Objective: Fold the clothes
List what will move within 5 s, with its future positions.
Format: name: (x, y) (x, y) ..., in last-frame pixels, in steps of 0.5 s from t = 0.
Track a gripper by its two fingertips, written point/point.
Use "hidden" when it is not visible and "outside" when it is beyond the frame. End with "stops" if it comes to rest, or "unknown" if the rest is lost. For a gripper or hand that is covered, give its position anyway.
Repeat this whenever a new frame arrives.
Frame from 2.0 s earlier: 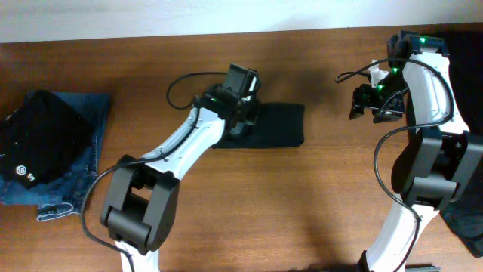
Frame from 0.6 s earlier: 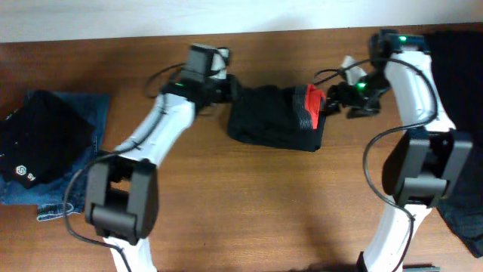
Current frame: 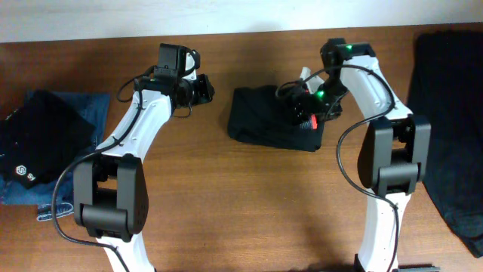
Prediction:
black shorts with red waistband: (276, 118) (282, 128) (285, 131) stops
robot's left gripper: (203, 90)/(211, 88) (202, 90)/(210, 87) (202, 90)/(211, 88) (215, 96)/(228, 95) stops
robot's right gripper: (294, 123)/(311, 121) (305, 135)/(311, 135) (295, 137)/(305, 136) (304, 140)/(327, 133) (308, 147)/(315, 144) (315, 131)/(315, 131) (294, 146)/(303, 139) (292, 142)/(300, 136) (298, 138)/(315, 132) (300, 149)/(319, 145) (307, 147)/(308, 147)

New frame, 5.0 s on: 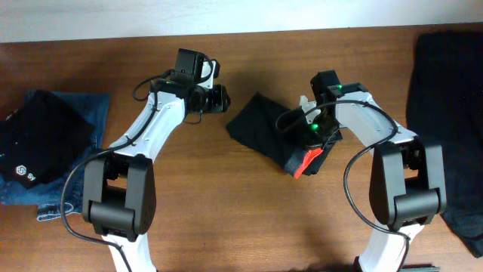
black shorts with red waistband: (283, 134) (284, 134) (286, 133) (291, 134) (291, 134) (291, 134) (291, 134) (285, 135) (270, 138) (244, 141) (244, 141)
robot's left gripper: (214, 99)/(228, 98) (214, 99)/(227, 98) (214, 99)/(227, 98) (214, 99)/(227, 98) (213, 94)/(230, 92) (219, 88)/(239, 87) (242, 96)/(262, 97) (253, 116)/(255, 116) (228, 133)/(229, 133) (197, 145)/(212, 130) (199, 136)/(213, 123)
robot's right gripper: (307, 147)/(308, 147) (310, 138)/(310, 138) (327, 118)/(328, 118) (330, 128)/(347, 127) (304, 128)/(313, 126) (303, 153)/(312, 151) (305, 153)/(314, 151) (305, 153)/(315, 151) (300, 143)/(321, 137) (302, 123)/(325, 118) (300, 127)/(326, 120)

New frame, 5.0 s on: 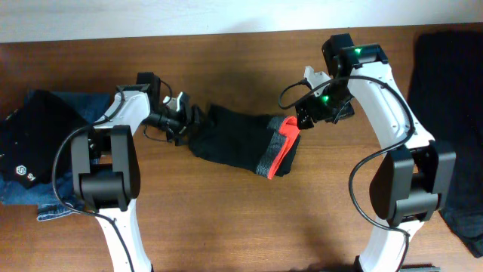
black shorts with red waistband: (244, 141) (247, 140) (247, 142) (244, 149) (235, 146) (235, 146) (235, 146) (235, 146) (235, 147) (225, 144) (197, 132)
robot's left gripper: (199, 136)/(213, 123) (208, 124)/(224, 113) (208, 124)/(219, 117) (206, 146)/(214, 140) (200, 173)/(205, 170) (197, 171)/(207, 166) (176, 142)/(196, 131) (186, 107)/(214, 115) (207, 132)/(229, 143) (228, 148)/(228, 148) (198, 130)/(199, 131)
robot's right gripper: (300, 127)/(326, 120) (298, 131)/(324, 124) (294, 144)/(302, 142) (283, 173)/(290, 170) (271, 137)/(282, 129) (271, 118)/(296, 101) (273, 107)/(302, 89) (268, 117)/(298, 103) (268, 117)/(298, 103) (268, 117)/(298, 103) (273, 118)/(303, 104)

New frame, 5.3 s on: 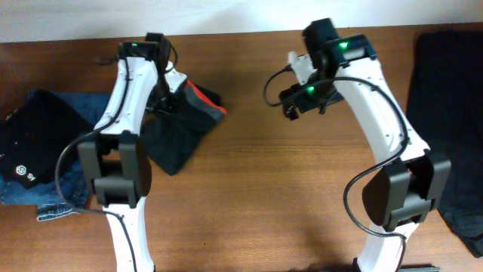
black shorts with red waistband: (180, 125) (118, 110) (71, 105) (43, 111) (26, 127) (26, 138) (26, 138) (29, 138) (30, 139) stops
robot's left gripper: (165, 115)/(166, 115) (105, 91)/(106, 91) (37, 98)/(38, 98) (3, 113)/(5, 113) outside outside (3, 92)/(6, 89) (12, 97)/(13, 94) (40, 136)/(42, 127) (30, 135)/(33, 112) (23, 79)/(54, 59)
robot's right gripper: (288, 113)/(319, 101) (304, 111)/(337, 101) (305, 113)/(338, 104) (305, 113)/(338, 104) (306, 116)/(339, 106) (306, 117)/(339, 107) (306, 117)/(339, 107) (307, 118)/(340, 108) (307, 119)/(340, 109) (308, 119)/(341, 109) (320, 91)/(356, 83)

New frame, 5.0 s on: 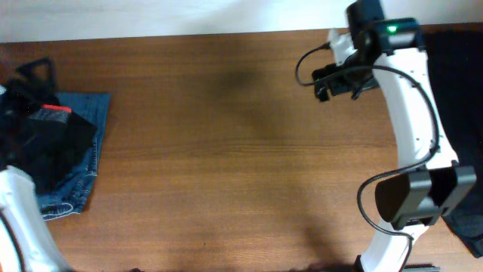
robot's left gripper: (23, 79)/(54, 59) (128, 77)/(170, 75) (135, 104)/(176, 105) (118, 118)/(166, 121) (101, 157)/(153, 155) (103, 161)/(154, 159) stops
robot's right gripper: (320, 91)/(356, 83) (331, 78)/(369, 72) (370, 82)/(410, 85) (374, 117)/(420, 117) (363, 171)/(410, 164) (363, 171)/(410, 164) (359, 184)/(406, 175) (342, 186)/(386, 174) (337, 162)/(380, 153) (334, 167)/(374, 159) (334, 167)/(374, 159)

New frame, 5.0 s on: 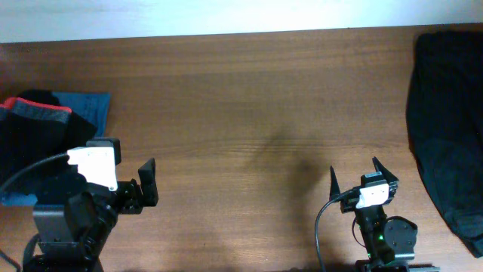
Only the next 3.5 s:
robot's left gripper: (103, 162)/(154, 159) (102, 175)/(152, 172) (114, 173)/(157, 169) (108, 177)/(151, 169) (114, 178)/(156, 173) stops

